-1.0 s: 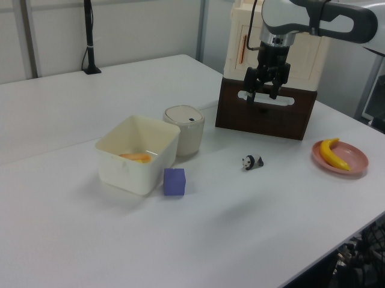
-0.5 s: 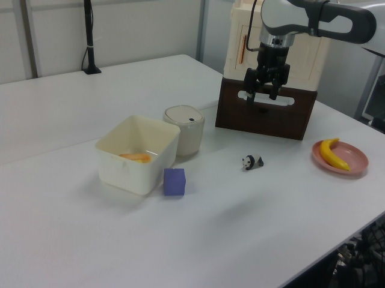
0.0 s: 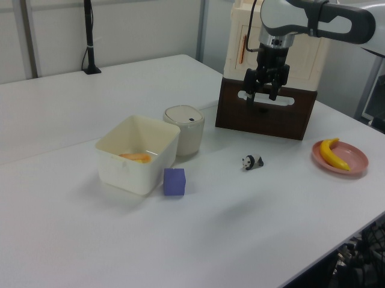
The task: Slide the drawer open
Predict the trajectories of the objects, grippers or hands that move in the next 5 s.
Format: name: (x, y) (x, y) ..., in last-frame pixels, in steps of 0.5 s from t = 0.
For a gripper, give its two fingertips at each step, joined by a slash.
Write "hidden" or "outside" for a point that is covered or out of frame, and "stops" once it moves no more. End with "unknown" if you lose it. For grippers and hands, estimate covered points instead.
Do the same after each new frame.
gripper: (272, 99)/(250, 105) (271, 102)/(249, 107) (269, 104)/(250, 109) (267, 100)/(254, 107) (272, 92)/(267, 106) (271, 101)/(267, 116) (273, 98)/(269, 112) (274, 94)/(269, 108) (273, 97)/(269, 111) (266, 110)/(262, 123) (263, 115)/(261, 128)

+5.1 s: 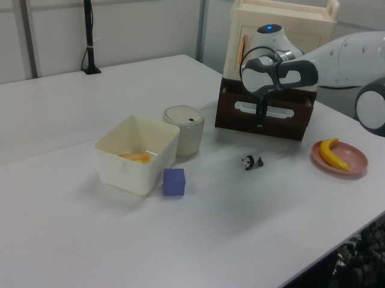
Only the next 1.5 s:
gripper: (262, 116)/(260, 129) (256, 120)/(255, 132) (255, 109)/(253, 122) (265, 93)/(257, 106)

